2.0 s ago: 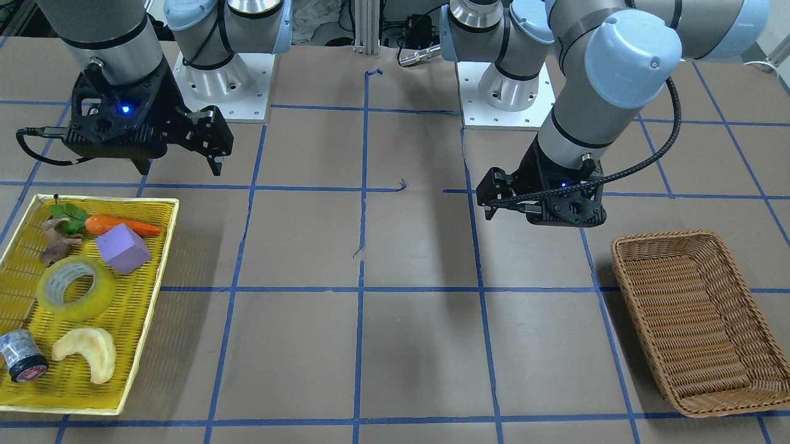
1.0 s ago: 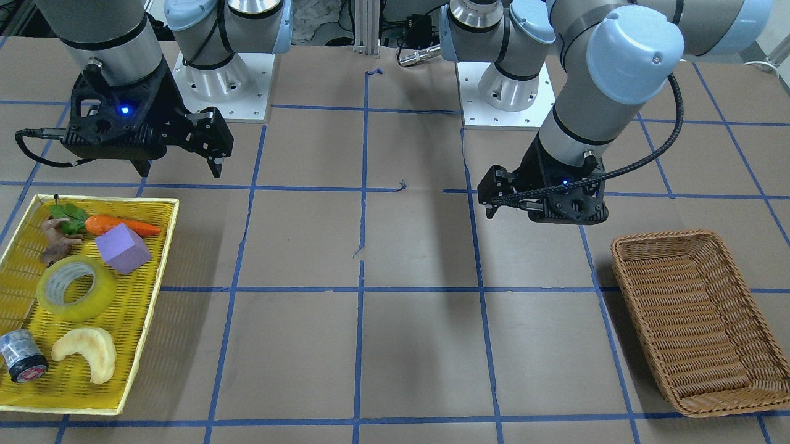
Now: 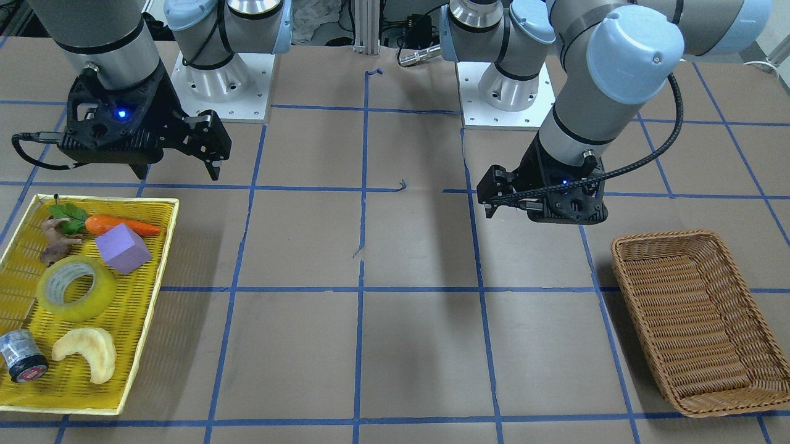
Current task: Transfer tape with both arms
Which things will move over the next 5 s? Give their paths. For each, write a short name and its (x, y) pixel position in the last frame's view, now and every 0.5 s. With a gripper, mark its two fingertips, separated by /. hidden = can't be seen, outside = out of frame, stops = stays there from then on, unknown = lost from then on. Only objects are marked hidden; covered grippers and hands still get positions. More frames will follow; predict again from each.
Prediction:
yellow tape roll: (77, 287) (77, 287) (77, 287) (77, 287) (77, 287) (78, 287) (78, 288) (60, 290) (129, 299) (233, 310) (283, 310)
robot's right gripper: (215, 176)/(150, 175) (214, 176)/(148, 176) (191, 187)/(124, 190) (112, 239)/(47, 258) (66, 286)/(8, 307) (69, 295)/(23, 312) (68, 290)/(52, 296) (40, 296)/(27, 300) (52, 318)/(37, 323) (194, 322)/(180, 326) (315, 310)/(303, 311)

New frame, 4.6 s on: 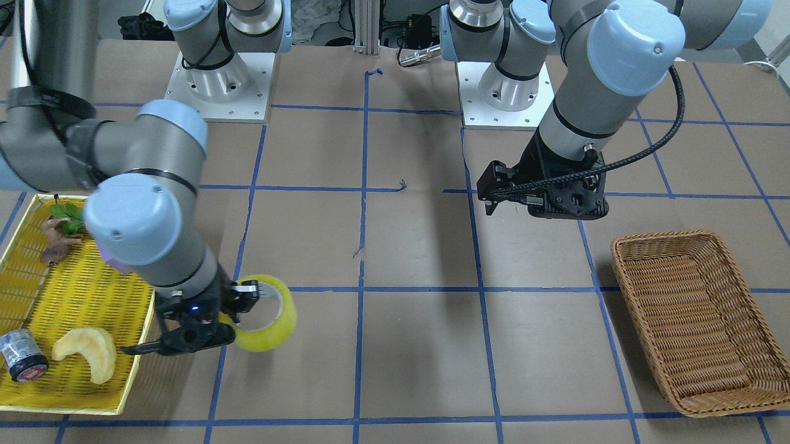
yellow tape roll: (259, 313) (292, 309) (324, 305) (356, 301) (359, 301) (359, 301) (359, 301) (359, 301) (359, 301) (369, 301) (401, 303)
robot's left gripper: (546, 216)/(492, 213) (545, 218)/(492, 215) (545, 218)/(491, 216) (540, 218)/(488, 216) (532, 217)/(480, 216) (476, 231)/(424, 233) (436, 280)/(386, 280) (413, 307)/(366, 308) (400, 305)/(356, 305) (393, 302)/(366, 303) (400, 308)/(389, 307)
robot's right gripper: (232, 317)/(219, 320) (327, 309)/(316, 310) (342, 300)/(331, 301) (356, 300)/(320, 303) (323, 268)/(267, 270) (252, 178)/(188, 179) (230, 165)/(163, 167) (222, 166)/(154, 168) stops

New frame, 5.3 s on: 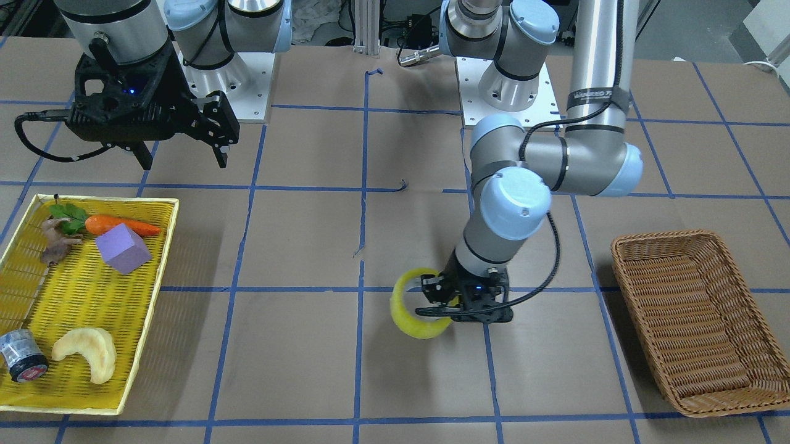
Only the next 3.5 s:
yellow tape roll: (422, 303) (539, 303) (630, 300) (668, 294) (681, 294) stops
robot's left gripper: (449, 313)/(438, 313) (568, 319)/(556, 319) (677, 309)/(665, 307) (709, 300)/(698, 298) (729, 310)/(699, 306) (726, 297)/(675, 295) (621, 248)/(568, 252) (565, 217)/(510, 217)

